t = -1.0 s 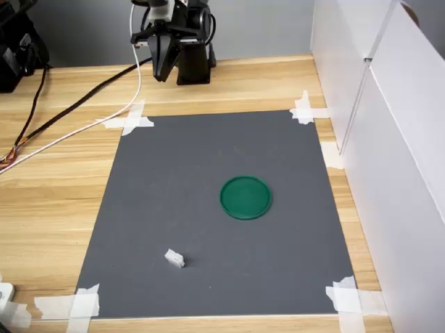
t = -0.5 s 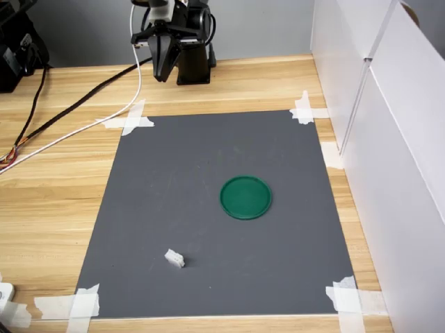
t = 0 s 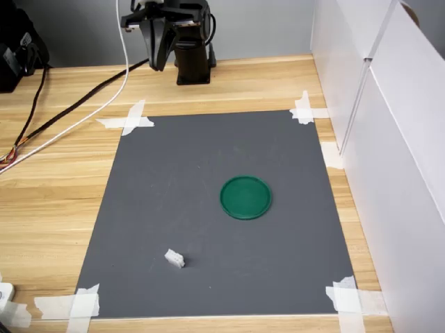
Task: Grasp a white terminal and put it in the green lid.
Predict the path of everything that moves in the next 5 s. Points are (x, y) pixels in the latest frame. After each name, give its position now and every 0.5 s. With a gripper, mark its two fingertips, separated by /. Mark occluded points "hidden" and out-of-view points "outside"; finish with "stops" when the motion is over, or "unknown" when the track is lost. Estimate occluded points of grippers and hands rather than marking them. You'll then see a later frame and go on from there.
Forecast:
gripper: (158, 71)/(158, 71) (139, 103)/(139, 103) (136, 143)/(136, 143) (156, 173)/(156, 173) (183, 178)/(152, 203) (195, 192)/(168, 228) (203, 206)/(178, 243) (208, 199)/(180, 238) (187, 203)/(148, 242) (183, 219)/(151, 259) (188, 231)/(159, 271)

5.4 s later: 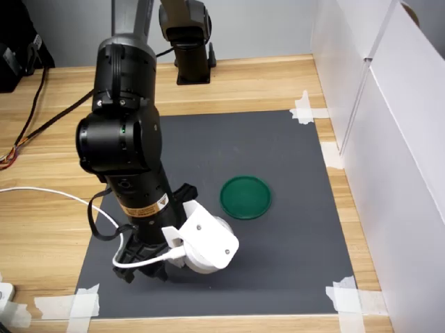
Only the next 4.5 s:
white terminal: (175, 258) hidden hidden hidden (237, 182) (248, 180) hidden (231, 199) stops
gripper: (188, 238)/(162, 274) (187, 244)/(167, 271) (186, 246)/(180, 252) (219, 203)/(214, 210) (227, 181)/(224, 186) (247, 177)/(245, 184) (249, 172)/(239, 196) (263, 137)/(247, 153) (145, 50)/(144, 50) (162, 58)/(162, 58)

